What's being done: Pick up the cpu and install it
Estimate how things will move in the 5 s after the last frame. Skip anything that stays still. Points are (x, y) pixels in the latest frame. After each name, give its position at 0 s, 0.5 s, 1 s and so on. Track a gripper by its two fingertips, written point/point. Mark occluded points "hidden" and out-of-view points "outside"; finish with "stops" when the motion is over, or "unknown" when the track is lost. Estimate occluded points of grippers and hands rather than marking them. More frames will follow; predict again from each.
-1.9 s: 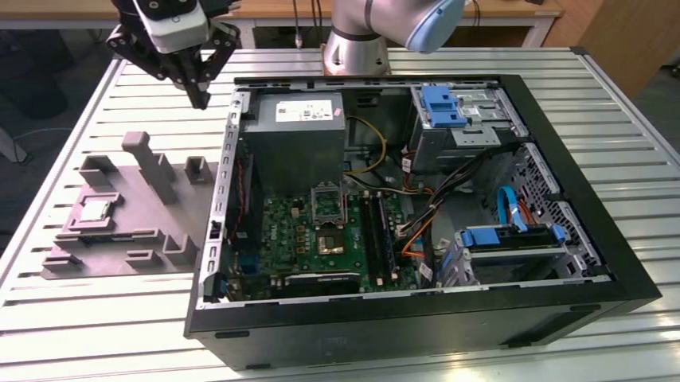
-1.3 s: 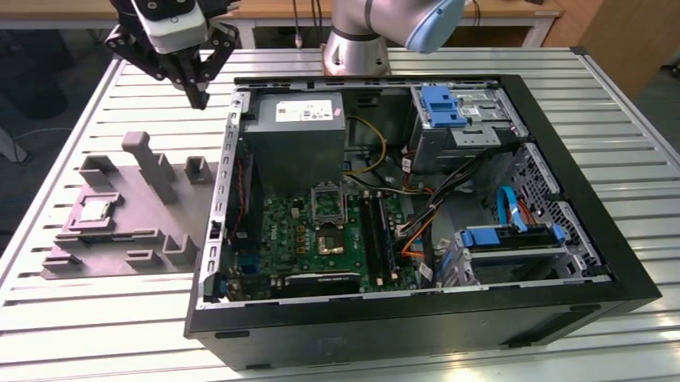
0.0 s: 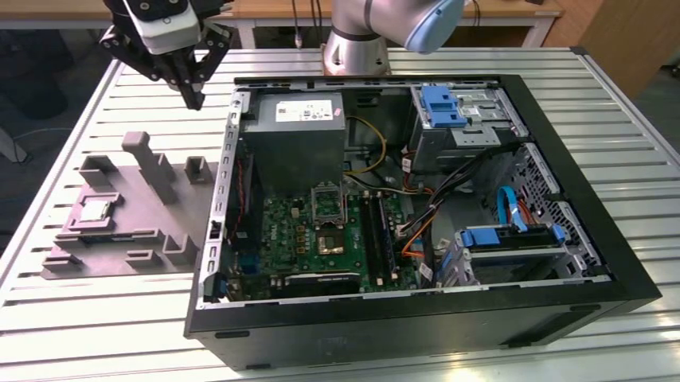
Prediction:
gripper: (199, 112)/(199, 112) (196, 113)/(196, 113) (194, 113)/(193, 113) (192, 113)/(191, 113) (191, 114)/(190, 114) (189, 114)/(189, 114) (188, 114)/(187, 114) (187, 115)/(186, 115) stops

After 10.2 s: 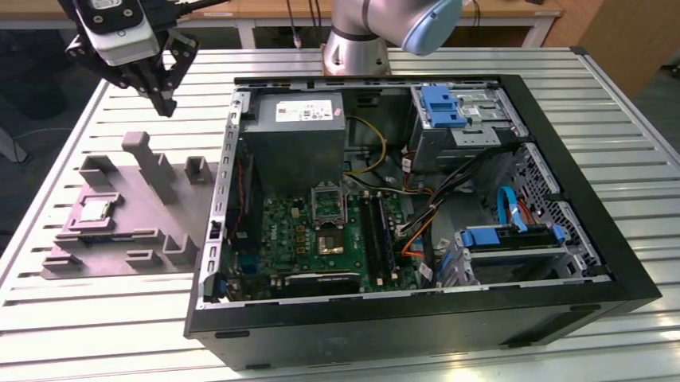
gripper: (171, 120)/(170, 120) (168, 120)/(167, 120) (166, 121)/(166, 121) (163, 122)/(163, 122) (162, 122)/(161, 122) (160, 122)/(160, 122) (160, 123)/(159, 123) (159, 123)/(159, 123) (158, 123)/(158, 123) (152, 124)/(151, 124) (145, 124)/(144, 124)

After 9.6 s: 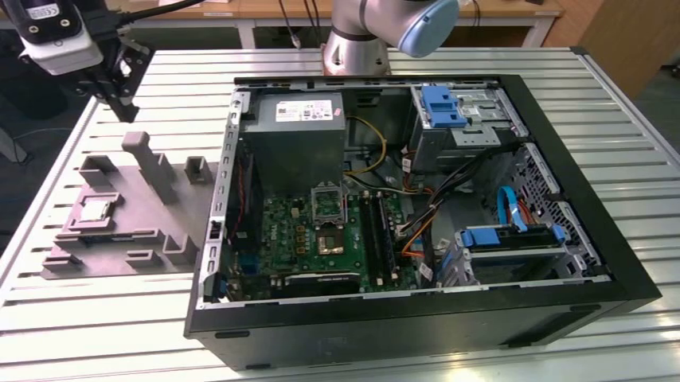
gripper: (132, 127)/(132, 127) (132, 127)/(131, 127) (132, 127)/(131, 127) (130, 128)/(130, 128) (129, 128)/(128, 128) (126, 128)/(126, 128) (124, 129)/(124, 129) (121, 129)/(121, 129) (114, 130)/(114, 130) (101, 131)/(100, 131) (85, 133)/(85, 133)

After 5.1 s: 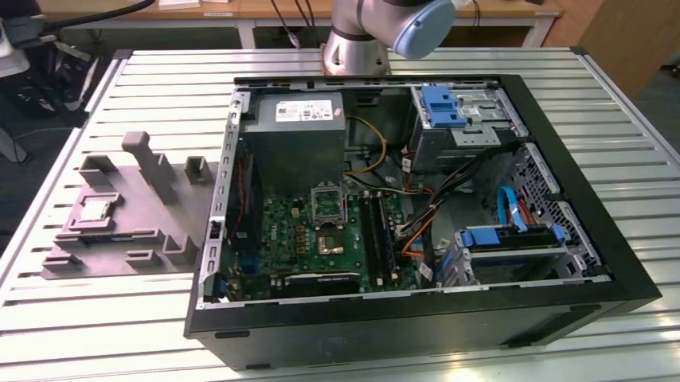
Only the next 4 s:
gripper: (81, 133)/(81, 133) (63, 135)/(62, 135) (46, 137)/(45, 137) (39, 138)/(39, 138) (39, 138)/(39, 138) (39, 138)/(39, 138) (40, 138)/(38, 138) (48, 138)/(30, 139) (55, 137)/(20, 138)

